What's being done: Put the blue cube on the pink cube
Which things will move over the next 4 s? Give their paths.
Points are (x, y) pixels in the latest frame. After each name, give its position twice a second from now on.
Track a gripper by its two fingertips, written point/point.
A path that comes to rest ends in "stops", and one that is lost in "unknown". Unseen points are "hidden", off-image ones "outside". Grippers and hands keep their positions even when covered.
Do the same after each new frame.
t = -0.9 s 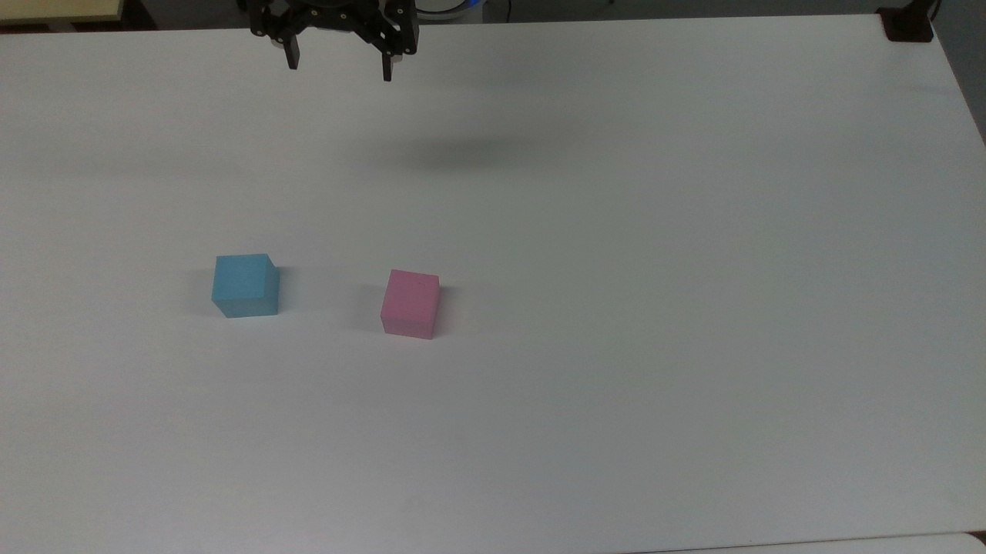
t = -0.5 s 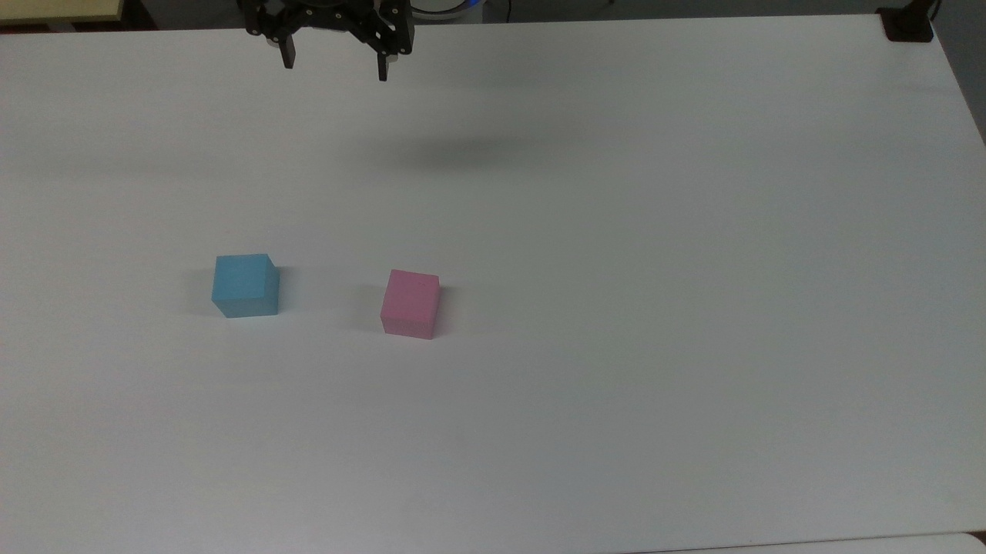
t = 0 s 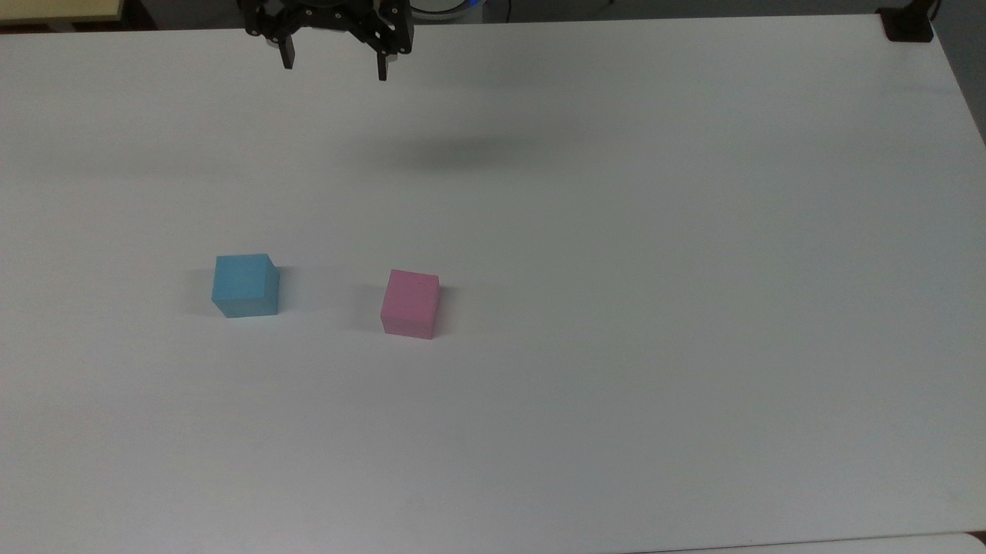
blue cube: (245, 286) (245, 286) (245, 286) (245, 286) (260, 289) (352, 279) (400, 280) (408, 285) (408, 285)
gripper: (294, 63)/(378, 73) (256, 120)/(338, 125) (206, 226)/(280, 233) (214, 282)/(283, 288) (232, 291)/(279, 295) (326, 276)/(374, 282) (378, 275)/(430, 282) (367, 252)/(442, 262) (345, 102)/(428, 114)

